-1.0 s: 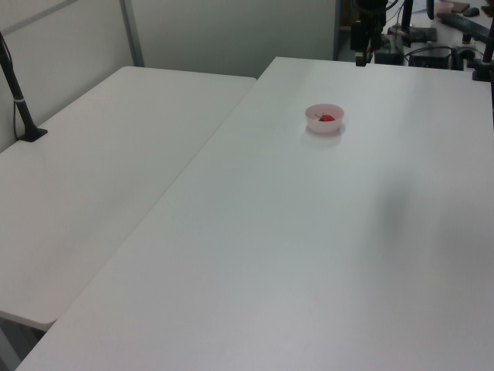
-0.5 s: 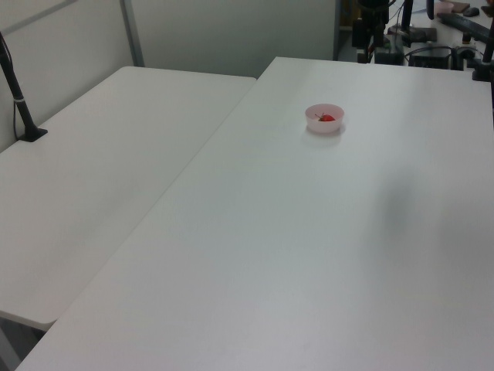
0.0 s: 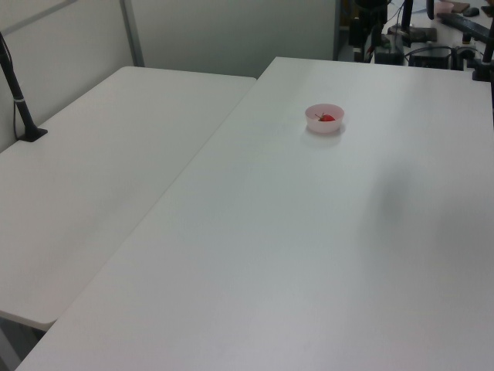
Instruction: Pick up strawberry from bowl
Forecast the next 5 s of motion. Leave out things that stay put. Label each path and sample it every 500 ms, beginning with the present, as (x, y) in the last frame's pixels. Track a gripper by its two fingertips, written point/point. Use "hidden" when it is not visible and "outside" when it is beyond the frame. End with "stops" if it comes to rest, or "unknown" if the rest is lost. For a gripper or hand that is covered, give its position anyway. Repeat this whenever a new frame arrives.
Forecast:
red strawberry: (326, 120) (326, 120) (326, 120) (326, 120) (326, 119) (326, 116) (333, 100) (354, 91) (367, 99) (365, 108) (368, 110)
gripper: (376, 47)/(361, 62) (356, 61)/(338, 74) (343, 87)/(328, 96) (335, 104)/(323, 111) (331, 117)/(319, 124) (327, 117)/(318, 122) (330, 98)/(321, 104) (351, 86)/(346, 92) (368, 90)/(363, 97) (357, 77)/(347, 91) (354, 62)/(340, 78)

